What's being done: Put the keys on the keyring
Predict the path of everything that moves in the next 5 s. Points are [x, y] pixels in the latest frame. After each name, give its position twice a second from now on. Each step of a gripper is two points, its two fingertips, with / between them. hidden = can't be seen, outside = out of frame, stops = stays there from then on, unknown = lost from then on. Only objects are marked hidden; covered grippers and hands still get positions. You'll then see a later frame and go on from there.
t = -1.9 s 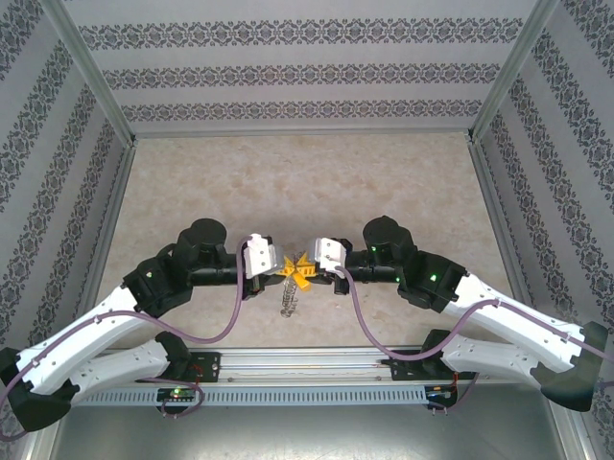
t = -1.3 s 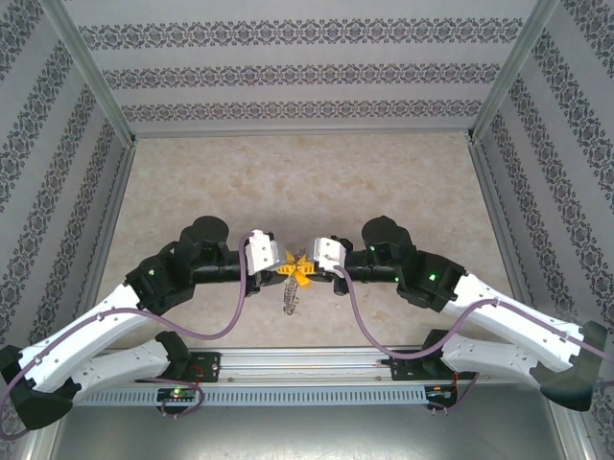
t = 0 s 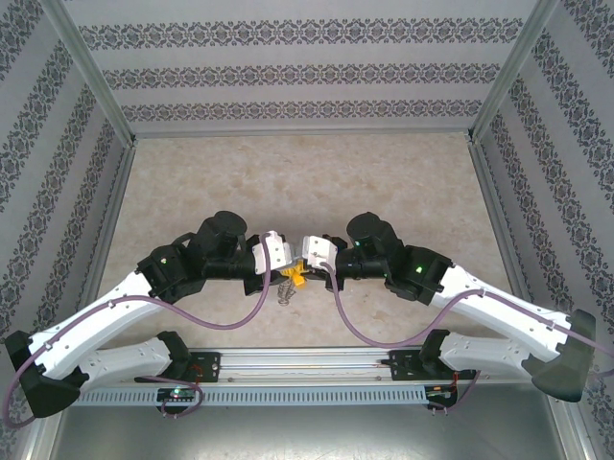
metal keyring plate with small rings: [289, 279] [290, 276] [292, 273] [290, 273] [289, 273] [290, 273] [291, 272] [291, 272] [290, 270] [289, 268] [287, 266]
robot's right gripper: [295, 267]/[295, 267] [294, 267]/[294, 267] [296, 276]/[300, 256] [297, 274]/[299, 265] [297, 280]/[299, 271] [298, 274]/[298, 273] [305, 274]/[308, 265] [297, 287]/[298, 278] [290, 283]/[292, 272] [289, 281]/[293, 267] [290, 275]/[295, 258]

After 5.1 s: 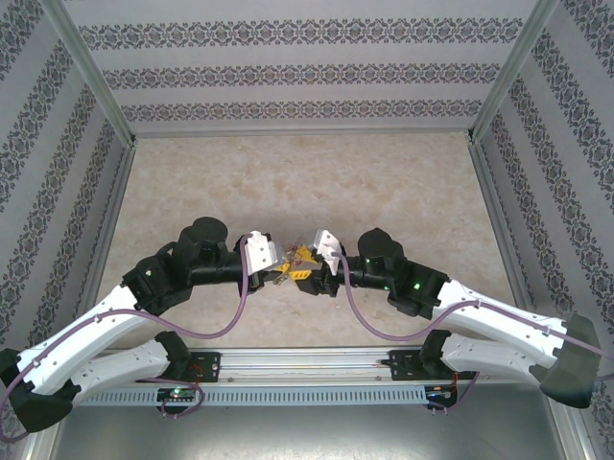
key with yellow tag: [288, 266] [288, 265] [287, 265] [287, 266] [289, 267] [288, 267] [288, 266] [291, 272] stops
key with red tag: [294, 252] [294, 252] [294, 251] [293, 250] [294, 254] [292, 251] [296, 248] [298, 256] [298, 264] stops
robot's right gripper: [290, 274]/[295, 257] [293, 263]/[293, 262] [287, 262]/[288, 261] [289, 267]/[289, 267] [292, 272]/[292, 271] [287, 270]/[287, 269] [302, 288]/[305, 276] [302, 273]/[304, 263] [298, 277]/[299, 265] [294, 278]/[295, 268] [291, 271]/[291, 271]

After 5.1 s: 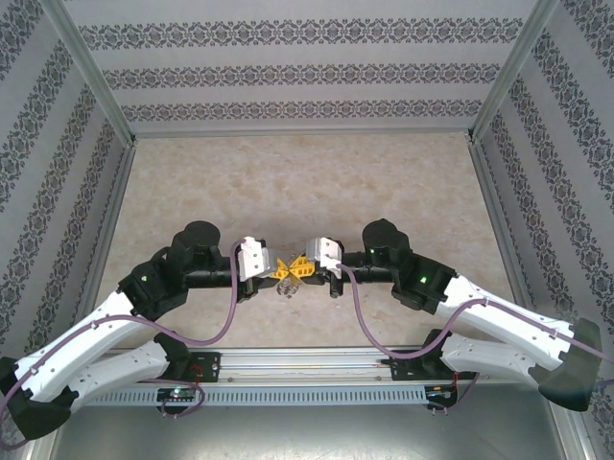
metal keyring plate with small rings: [289, 276] [290, 293] [286, 291] [289, 281] [294, 273] [295, 287] [287, 275] [296, 293] [286, 290] [276, 287] [285, 288]
key with yellow tag: [294, 275] [296, 264] [296, 263] [297, 262] [293, 264] [290, 268] [292, 268] [296, 269] [293, 271] stops
robot's left gripper: [288, 272]/[288, 272] [278, 249]/[282, 262] [283, 251]/[287, 263] [290, 255]/[291, 262] [290, 262]/[290, 262] [288, 265]/[288, 265] stops
robot's right gripper: [291, 271]/[291, 271] [296, 264]/[296, 264] [296, 262]/[296, 262] [296, 263]/[296, 263] [296, 267]/[297, 259] [302, 270]/[305, 258] [298, 275]/[299, 264] [297, 272]/[298, 266] [295, 269]/[295, 269] [291, 269]/[291, 269] [298, 269]/[299, 260]

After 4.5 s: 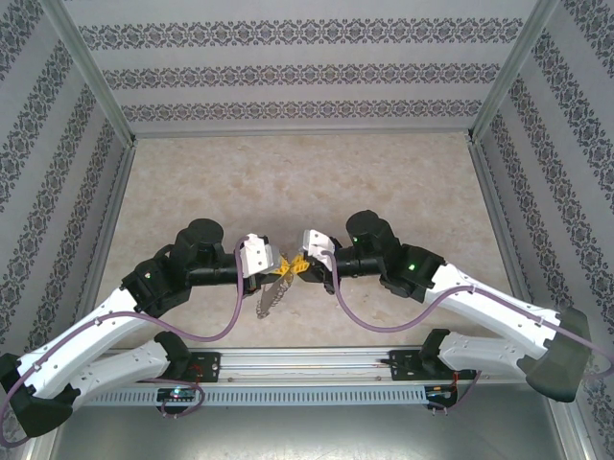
metal keyring plate with small rings: [276, 287] [285, 288] [294, 288] [297, 288] [292, 291] [290, 291] [291, 288] [292, 285] [293, 289] [295, 291] [299, 289]
robot's left gripper: [289, 268]/[289, 268] [291, 267]/[291, 267] [291, 270]/[291, 270] [290, 270]/[290, 271] [291, 270]/[291, 270] [286, 259]/[287, 266] [292, 255]/[294, 264] [294, 260]/[295, 263] [295, 267]/[295, 267] stops
robot's right gripper: [291, 269]/[291, 269] [297, 269]/[299, 260] [299, 270]/[300, 262] [297, 274]/[298, 263] [295, 274]/[295, 270] [296, 264]/[296, 264] [299, 263]/[299, 263] [299, 263]/[299, 263] [298, 270]/[301, 255] [302, 272]/[303, 268] [299, 272]/[299, 272]

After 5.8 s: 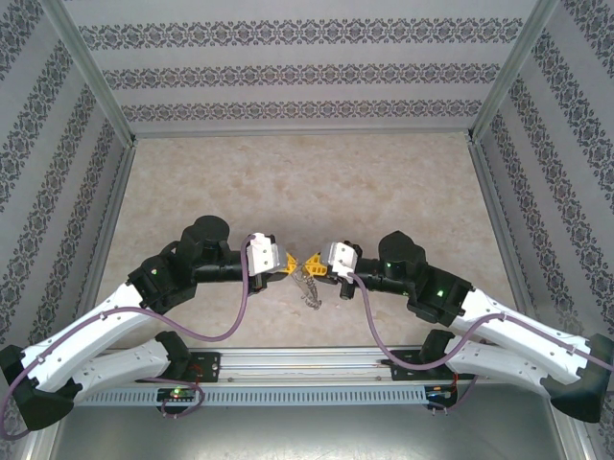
metal keyring plate with small rings: [305, 286] [301, 289] [299, 292] [299, 295] [293, 299] [284, 293] [281, 287] [283, 288] [286, 295] [288, 292] [294, 289]
key with yellow tag: [305, 271] [300, 274] [296, 277] [295, 280] [298, 281] [299, 282] [300, 282] [300, 282] [296, 282] [296, 277] [298, 271]
robot's right gripper: [307, 265]/[307, 265] [305, 264]/[305, 264] [304, 272]/[309, 257] [303, 285]/[306, 271] [299, 285]/[301, 271] [298, 284]/[299, 278] [301, 283]/[302, 281] [301, 286]/[301, 279] [296, 289]/[297, 277] [294, 284]/[294, 278] [297, 275]/[297, 275]

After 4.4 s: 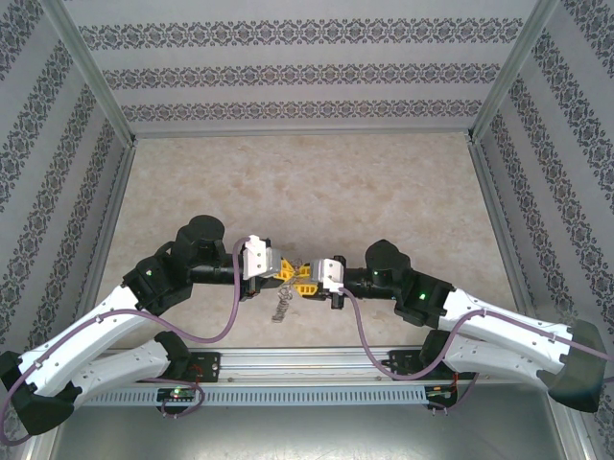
metal keyring plate with small rings: [287, 292] [293, 290] [298, 287] [296, 257] [293, 219] [296, 221] [300, 230] [307, 232] stops
key with yellow tag: [296, 278] [298, 272] [300, 267] hidden hidden hidden hidden [343, 228] stops
key with red tag: [297, 266] [297, 266] [296, 265] [289, 238] [280, 205] [300, 208] [319, 212] stops
robot's left gripper: [293, 273]/[293, 273] [293, 272]/[293, 272] [290, 261]/[290, 261] [275, 250]/[283, 265] [257, 236]/[270, 250] [253, 232]/[267, 245] [253, 230]/[267, 244] [253, 230]/[267, 244] [253, 230]/[271, 247] [235, 224]/[269, 242] [177, 224]/[214, 222]
robot's right gripper: [294, 286]/[294, 278] [295, 279]/[295, 279] [301, 263]/[301, 263] [300, 238]/[300, 238] [297, 209]/[297, 209] [312, 210]/[312, 210] [336, 225]/[336, 225] [342, 227]/[344, 226] [338, 223]/[363, 207] [351, 232]/[380, 218] [380, 215]/[413, 210]

